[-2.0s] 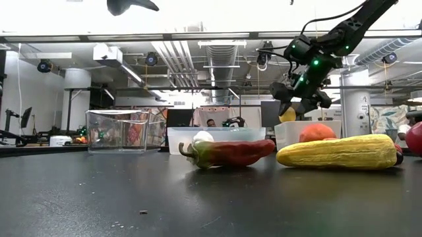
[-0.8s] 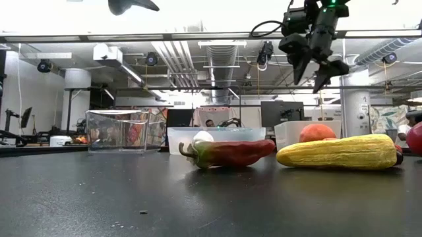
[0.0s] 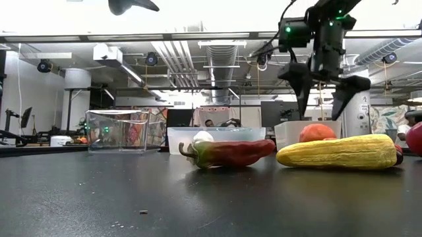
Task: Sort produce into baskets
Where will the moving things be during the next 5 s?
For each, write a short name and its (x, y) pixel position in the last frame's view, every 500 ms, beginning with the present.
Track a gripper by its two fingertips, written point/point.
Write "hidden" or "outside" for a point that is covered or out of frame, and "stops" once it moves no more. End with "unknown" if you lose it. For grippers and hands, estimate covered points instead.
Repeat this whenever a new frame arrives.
orange fruit: (317, 139) (317, 139) (315, 131) (311, 117) (307, 103) (311, 120) (313, 134) stops
left gripper: (160, 10)/(152, 0) (160, 10)/(152, 0) (160, 10)/(152, 0) (160, 10)/(152, 0) (160, 10)/(152, 0) (160, 10)/(152, 0) (156, 14)/(151, 0) (101, 32)/(108, 17) (44, 67)/(33, 66) (0, 94)/(0, 95) outside
right gripper: (301, 120)/(334, 120) (301, 132)/(332, 135) (298, 129)/(327, 129) (297, 115)/(322, 114) (296, 101)/(316, 99) (299, 120)/(317, 117) (299, 124)/(319, 123) (298, 113)/(318, 110) (297, 101)/(316, 101) (296, 97)/(315, 98) (295, 96)/(314, 98)

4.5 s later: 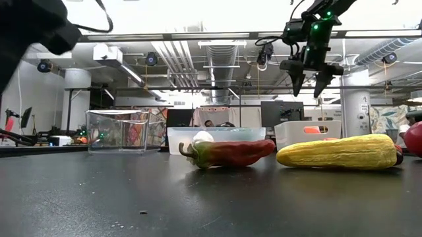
left gripper: (0, 94)/(0, 95) outside outside outside (115, 18)/(129, 0) outside outside outside outside outside outside
right gripper: (296, 97)/(315, 98) (295, 96)/(314, 98) (294, 96)/(313, 97) (288, 79)/(306, 84) (282, 63)/(299, 71) outside outside outside outside outside outside

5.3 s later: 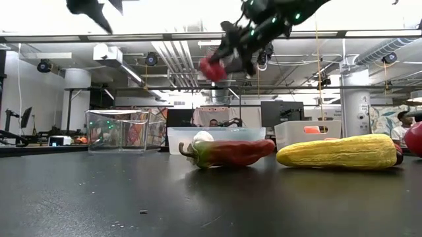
red bell pepper: (213, 69) (216, 110) (217, 120) (218, 129) (217, 136) (216, 140) stops
cream garlic bulb: hidden hidden hidden hidden hidden hidden hidden hidden hidden (118, 51) (116, 89)
left gripper: (112, 34)/(123, 15) (86, 44)/(100, 30) (48, 67)/(55, 59) (10, 89)/(9, 88) outside outside outside outside outside (112, 45)/(118, 43) (112, 84)/(117, 82)
right gripper: (208, 63)/(224, 72) (210, 105)/(227, 111) (211, 116)/(227, 119) (213, 127)/(227, 128) (214, 128)/(227, 130) (214, 120)/(227, 124) (215, 106)/(228, 110) (214, 102)/(226, 106) (220, 96)/(231, 101) (225, 65)/(236, 74) (230, 50)/(240, 61)

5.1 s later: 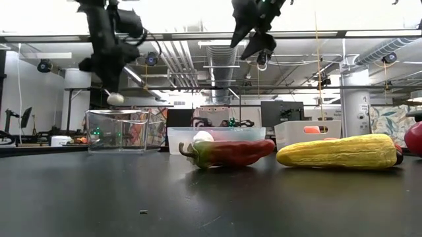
cream garlic bulb: (115, 99) (120, 117) (124, 135) (127, 145) stops
small garlic piece: hidden hidden hidden hidden hidden hidden hidden hidden (230, 109) (199, 50) (187, 35)
left gripper: (111, 93)/(117, 92) (117, 109)/(122, 108) (123, 125)/(127, 124) (125, 133)/(130, 131) (127, 99)/(134, 94) (128, 60)/(134, 52) (129, 48)/(135, 40) (135, 51)/(140, 42) (139, 52)/(143, 42) (168, 41)/(171, 30) (179, 41)/(185, 30)
right gripper: (231, 47)/(241, 59) (233, 43)/(245, 57) (235, 38)/(248, 54) (234, 39)/(249, 57) (231, 75)/(249, 86) (233, 125)/(249, 128) (233, 150)/(243, 148) (234, 146)/(239, 145) (228, 118)/(233, 116) (195, 50)/(200, 54) (184, 35)/(189, 43)

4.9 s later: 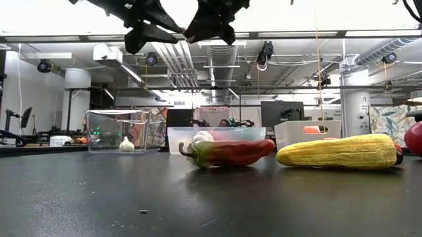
small garlic piece: (187, 36) (187, 35) (187, 35) (187, 34) (187, 34) (187, 36) (187, 36) (187, 36) (187, 36) (158, 70) (130, 104)
left gripper: (178, 42)/(185, 32) (181, 35)/(185, 20) (184, 38)/(186, 26) (185, 37)/(186, 29) (185, 33)/(187, 26) (185, 28)/(187, 18) (181, 36)/(184, 25) (182, 36)/(185, 25) (183, 34)/(185, 29) (155, 66)/(158, 63) (127, 99)/(131, 96)
right gripper: (184, 35)/(189, 43) (183, 35)/(189, 43) (184, 35)/(189, 43) (184, 34)/(188, 42) (184, 34)/(188, 42) (185, 37)/(190, 45) (185, 36)/(189, 44) (184, 36)/(189, 44) (184, 36)/(189, 44) (185, 35)/(193, 46) (187, 34)/(196, 47)

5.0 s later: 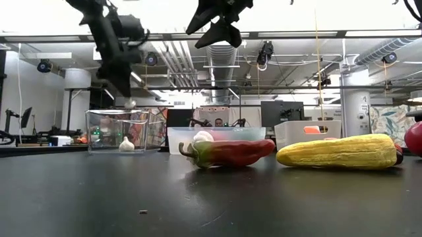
small garlic piece: (130, 104) (135, 141) hidden hidden hidden hidden hidden hidden hidden hidden hidden
large white garlic bulb: (203, 142) (203, 142) (203, 142) (203, 142) (203, 142) (201, 142) (200, 111) (204, 83) (226, 99) (209, 118) (195, 134)
left gripper: (127, 99)/(131, 96) (131, 110)/(136, 107) (138, 78)/(144, 74) (139, 47)/(144, 40) (135, 40)/(140, 33) (135, 39)/(140, 33) (136, 40)/(140, 34) (137, 42)/(142, 35) (141, 51)/(146, 45) (138, 36)/(143, 28) (148, 21)/(151, 11)
right gripper: (187, 34)/(196, 47) (195, 40)/(204, 54) (199, 62)/(218, 76) (196, 100)/(225, 111) (189, 130)/(220, 136) (187, 144)/(214, 146) (188, 111)/(211, 117) (194, 79)/(213, 88) (216, 97)/(235, 101) (200, 105)/(218, 114) (216, 74)/(235, 87)

